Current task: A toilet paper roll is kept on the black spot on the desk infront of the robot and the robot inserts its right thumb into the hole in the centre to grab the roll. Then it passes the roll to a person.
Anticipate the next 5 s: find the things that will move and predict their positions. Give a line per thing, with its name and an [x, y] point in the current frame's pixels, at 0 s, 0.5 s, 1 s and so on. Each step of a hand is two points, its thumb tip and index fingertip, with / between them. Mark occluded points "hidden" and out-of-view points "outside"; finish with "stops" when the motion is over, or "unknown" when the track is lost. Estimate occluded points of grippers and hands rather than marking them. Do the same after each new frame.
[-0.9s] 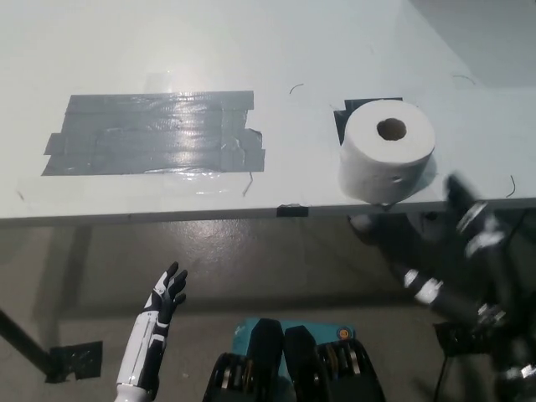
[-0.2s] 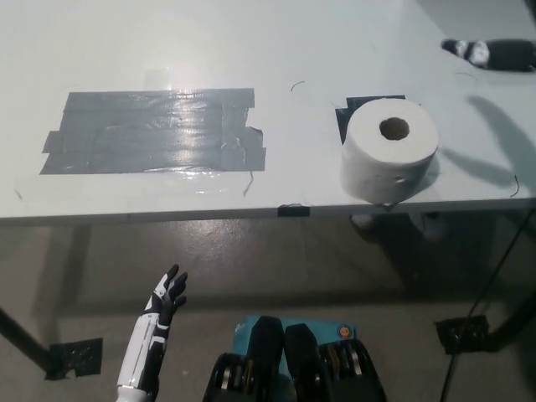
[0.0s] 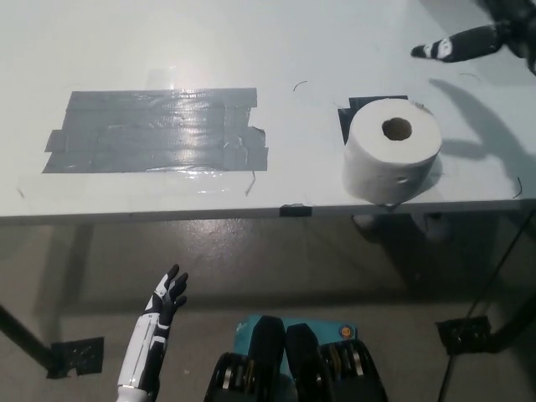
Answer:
white toilet paper roll: [390, 151] [390, 151] [390, 151] [390, 151] [390, 151] [387, 146] [391, 135] [397, 119] [394, 105] [401, 76] [407, 46]
left robot hand: [168, 301]/[177, 265] [170, 296]/[178, 260] [171, 293]/[178, 256] [171, 291]/[178, 253] [172, 287]/[179, 249] [172, 285]/[180, 247] [173, 281]/[180, 242] [174, 274]/[182, 233] stops
right robot hand: [412, 53]/[435, 0] [393, 101]/[385, 33] [400, 124]/[378, 73] [398, 131]/[376, 81] [390, 135]/[363, 95] [386, 133]/[361, 99] [393, 123]/[378, 94] [406, 108]/[408, 82] [415, 105]/[428, 85] [420, 90]/[433, 71] [425, 68]/[435, 50]

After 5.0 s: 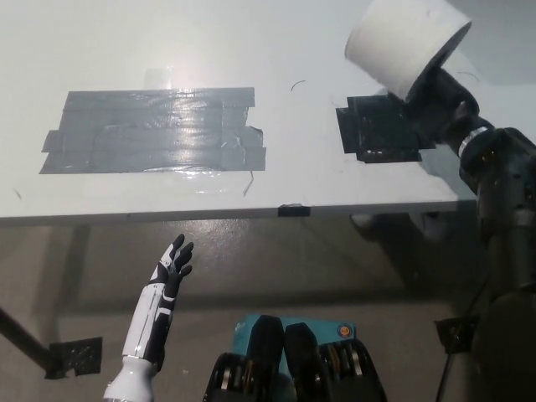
white toilet paper roll: [407, 46] [415, 12] [410, 3] [345, 3] [333, 34] [362, 46] hidden hidden hidden hidden hidden
left robot hand: [175, 274]/[182, 234] [175, 271]/[183, 232] [177, 267]/[183, 227] [180, 265]/[185, 225] [181, 263]/[186, 222] [185, 256]/[188, 214] [189, 249]/[192, 207] [191, 246]/[194, 204] stops
right robot hand: [425, 68]/[435, 50] [427, 36]/[435, 23] [420, 15]/[427, 4] [359, 11]/[380, 1] [350, 40]/[373, 20] [380, 47]/[403, 13] [362, 25]/[394, 0] [353, 26]/[383, 0] [350, 14]/[384, 0] [360, 48]/[392, 0] [374, 170]/[393, 80]
human hand: outside outside [265, 75]/[291, 134] [263, 85]/[294, 147] [264, 73]/[301, 150] [283, 53]/[325, 142] [387, 27]/[439, 60] outside outside outside outside

